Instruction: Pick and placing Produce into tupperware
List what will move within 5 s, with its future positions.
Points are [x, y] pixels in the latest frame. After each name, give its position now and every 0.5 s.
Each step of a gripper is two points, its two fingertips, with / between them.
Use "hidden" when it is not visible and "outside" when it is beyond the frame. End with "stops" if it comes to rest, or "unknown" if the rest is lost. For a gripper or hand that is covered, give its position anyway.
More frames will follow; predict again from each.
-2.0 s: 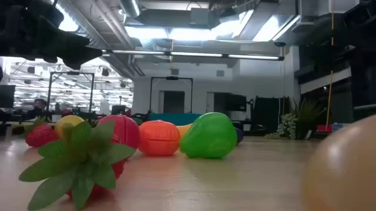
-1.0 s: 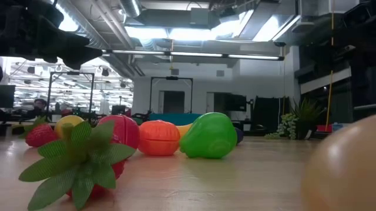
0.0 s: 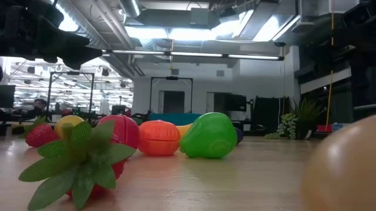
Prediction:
robot's right gripper: [333, 34]/[303, 51] [333, 34]/[303, 51] [333, 34]/[303, 51] [333, 34]/[303, 51] [333, 34]/[303, 51] [332, 36]/[303, 50] [332, 34]/[303, 48] [332, 33]/[303, 47] [340, 26]/[307, 49] [335, 25]/[305, 50] [335, 26]/[305, 50]

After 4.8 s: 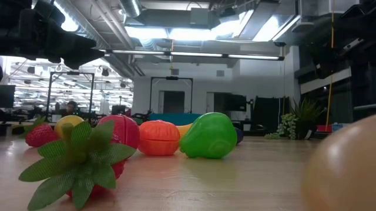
robot's left gripper: [105, 55]/[97, 46] [105, 55]/[97, 46] [104, 55]/[97, 46] [104, 55]/[97, 46] [105, 58]/[98, 47] [116, 59]/[111, 49] [133, 61]/[127, 57] [125, 74]/[118, 71] [121, 77]/[115, 75] stops
robot's right gripper: [335, 26]/[305, 50] [335, 26]/[305, 50] [334, 26]/[305, 51] [324, 32]/[300, 52] [309, 35]/[293, 53] [292, 43]/[281, 56] [268, 42]/[259, 51] [249, 46]/[237, 55] [234, 72]/[224, 80] [231, 97]/[218, 103] [230, 114]/[216, 118]

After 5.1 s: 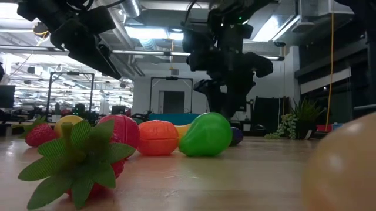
purple toy eggplant: [227, 136] [227, 136] [227, 136] [227, 136] [227, 136] [228, 133] [218, 115] [215, 94] [213, 82] [213, 75] [224, 65]
yellow toy banana: [181, 131] [181, 131] [181, 131] [181, 131] [181, 131] [181, 131] [180, 129] [177, 130] [174, 130] stops
robot's right gripper: [229, 116]/[214, 120] [229, 118]/[214, 122] [236, 135]/[220, 138] [237, 143]/[222, 145] [234, 144]/[224, 145] [231, 141]/[222, 143] [220, 118]/[214, 121] [218, 96]/[215, 100] [217, 82]/[214, 86] [215, 79]/[213, 84] [224, 50]/[222, 55]

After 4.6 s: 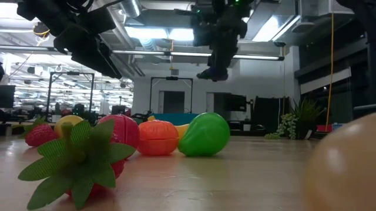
purple toy eggplant: [213, 74] [227, 63] [241, 52] [250, 45] [250, 45] [239, 54] [219, 69] [198, 83] [191, 90] [190, 98] [191, 108]
robot's right gripper: [217, 74]/[215, 79] [227, 48]/[225, 53] [241, 45]/[238, 49] [248, 51]/[245, 54] [247, 47]/[244, 51] [235, 55]/[235, 58] [212, 72]/[214, 73] [193, 86]/[194, 87] [191, 91]/[191, 91] [190, 101]/[188, 101] [192, 113]/[190, 114]

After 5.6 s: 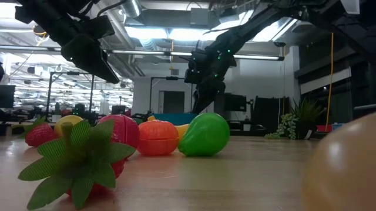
robot's left gripper: [119, 82]/[116, 83] [119, 82]/[116, 84] [119, 82]/[116, 84] [124, 77]/[123, 77] [127, 75]/[126, 73] [128, 73]/[124, 68] [127, 73]/[123, 67] [133, 77]/[127, 74] [129, 106]/[121, 104] [123, 127]/[113, 127] [123, 136]/[113, 138]
robot's right gripper: [194, 114]/[192, 115] [192, 102]/[190, 103] [204, 71]/[200, 78] [226, 54]/[222, 61] [254, 42]/[250, 51] [261, 62]/[256, 70] stops

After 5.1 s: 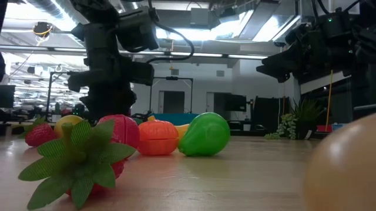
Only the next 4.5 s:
small pink toy fruit: hidden hidden hidden hidden hidden [112, 50] [106, 51] [107, 49] [113, 46] [118, 44]
robot's left gripper: [124, 136]/[114, 138] [124, 136]/[116, 138] [122, 136]/[119, 137] [120, 128]/[117, 129] [123, 75]/[120, 74] [112, 48]/[110, 46] [104, 56]/[103, 54] [109, 40]/[106, 38] [112, 34]/[109, 32] [128, 53]/[128, 52]

